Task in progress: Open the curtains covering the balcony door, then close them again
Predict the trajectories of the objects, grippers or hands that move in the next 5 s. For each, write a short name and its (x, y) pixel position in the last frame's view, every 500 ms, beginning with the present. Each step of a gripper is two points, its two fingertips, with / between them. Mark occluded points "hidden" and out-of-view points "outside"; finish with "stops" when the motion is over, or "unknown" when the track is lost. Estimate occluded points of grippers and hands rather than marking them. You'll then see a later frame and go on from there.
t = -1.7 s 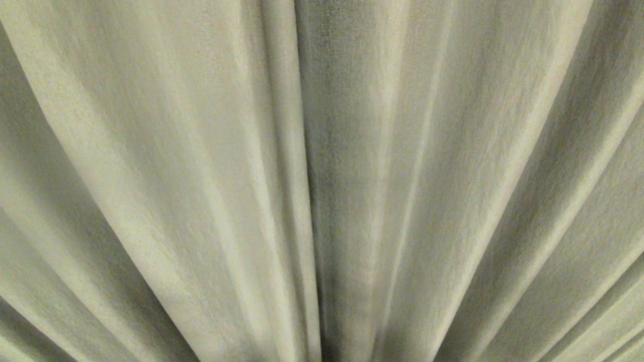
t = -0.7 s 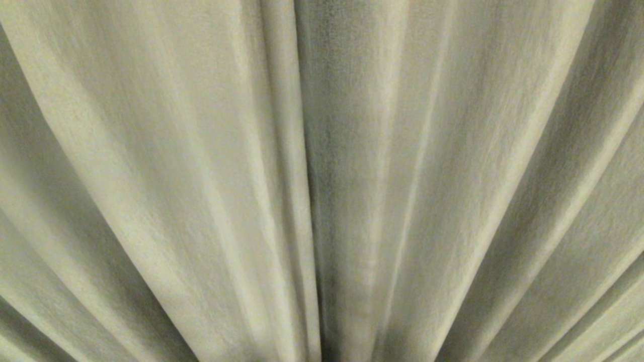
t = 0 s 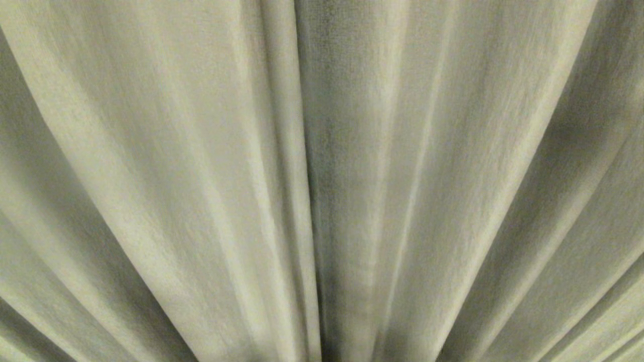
beige heavy curtain: (155, 181) (155, 181) (155, 181) (155, 181) (155, 181) (155, 181) (159, 181) (163, 181) (160, 181) (155, 183) (138, 190)
beige heavy curtain: (477, 179) (477, 179) (475, 180) (473, 181) (471, 181) (472, 181) (479, 181) (486, 180) (491, 179) (501, 180) (506, 181)
right gripper: outside (589, 61)/(590, 51) (513, 52)/(514, 43) (437, 43)/(438, 36) (426, 53)/(428, 44) (441, 40)/(442, 33) (510, 13)/(511, 8) (602, 4)/(604, 0) outside outside outside

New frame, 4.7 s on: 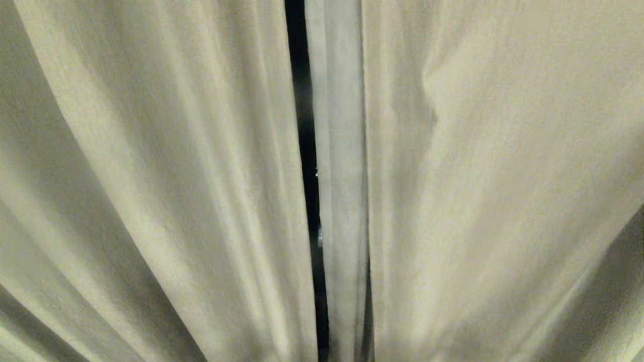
beige heavy curtain: (152, 184) (126, 194) (101, 205) (77, 220) (65, 260) (54, 289) (45, 305) (36, 324) (32, 332) (25, 339) (21, 342)
beige heavy curtain: (505, 180) (506, 182) (507, 184) (511, 188) (529, 198) (551, 217) (578, 244) (594, 282) (598, 297) (599, 302) (601, 310)
white sheer curtain: hidden hidden hidden (140, 181) (130, 184) (127, 186) (133, 187) stops
white sheer curtain: (473, 176) (466, 175) (459, 174) (453, 173) stops

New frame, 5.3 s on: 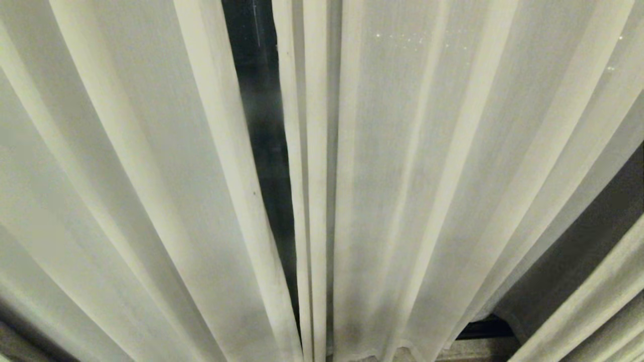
beige heavy curtain: (19, 344) (13, 349) (6, 355) hidden hidden hidden hidden hidden hidden hidden hidden
beige heavy curtain: (604, 316) (612, 328) (622, 339) (624, 342) (628, 346) (629, 348) (629, 348) (626, 344) (623, 341) (626, 345) (627, 346)

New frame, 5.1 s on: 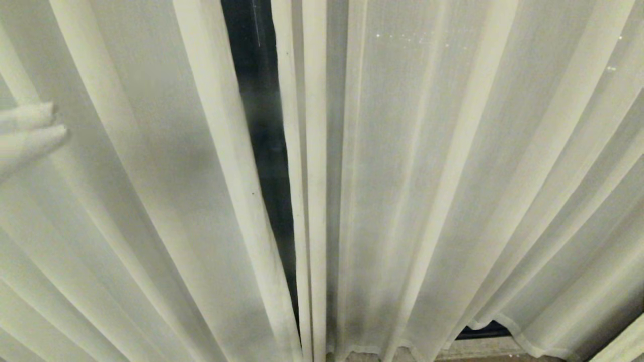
white sheer curtain: (133, 190) (133, 190) (133, 190) (133, 190) (130, 191) (126, 192) (121, 193) (112, 196) (104, 199) (96, 202) (97, 201)
left gripper: (66, 133)/(54, 110) (165, 56)/(130, 44) (221, 11)/(193, 4) (234, 8)/(213, 4) (221, 14)/(208, 11) (206, 14)/(199, 11) (185, 14)/(181, 12) (153, 12)/(150, 10) (125, 20)/(122, 18) (104, 22)/(101, 20) (108, 22)/(105, 20)

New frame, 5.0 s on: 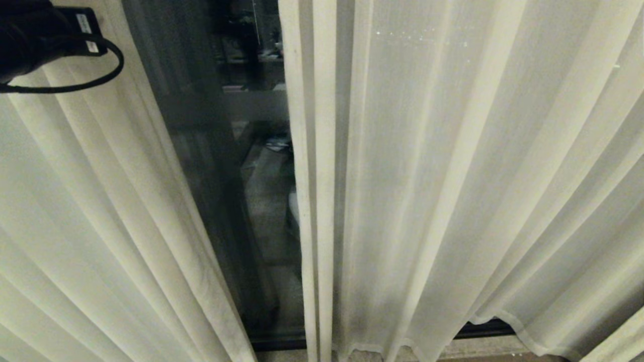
beige heavy curtain: hidden hidden hidden (6, 354) (13, 347) (18, 343) (23, 338) (25, 336) (25, 337) (22, 340) (18, 344)
beige heavy curtain: (625, 343) (631, 350) (639, 357) hidden hidden hidden hidden hidden hidden hidden hidden
white sheer curtain: (97, 201) (105, 203) (105, 203) (103, 201) (100, 201) (97, 203) (92, 202) (86, 203) (77, 207) (72, 215) (67, 233)
white sheer curtain: (466, 171) (489, 176) (514, 183) (534, 190) (553, 199) (568, 214) (579, 233) (584, 246) stops
left gripper: (108, 22)/(105, 20) (103, 23)/(100, 21) (100, 23)/(98, 21) (99, 23)/(96, 21) (96, 27)/(93, 25) (81, 29)/(78, 27) (67, 34)/(64, 32) (59, 38)/(56, 36) (40, 37)/(37, 35) outside outside

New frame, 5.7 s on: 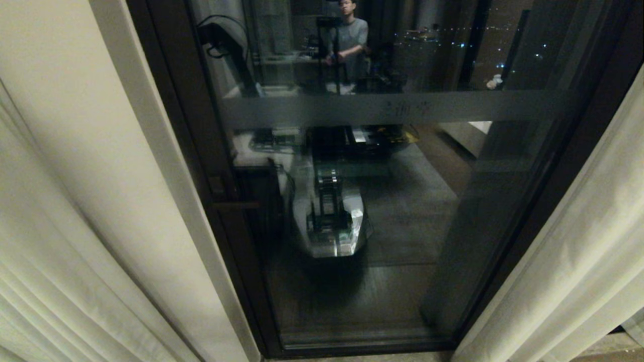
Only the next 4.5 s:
beige heavy curtain: (12, 350) (10, 352) (12, 350) (15, 347) (23, 339) (27, 335) stops
white sheer curtain: (60, 259) (59, 263) (58, 265) (61, 258) (67, 237) (73, 223) (79, 213) (79, 210) (76, 216) (74, 219)

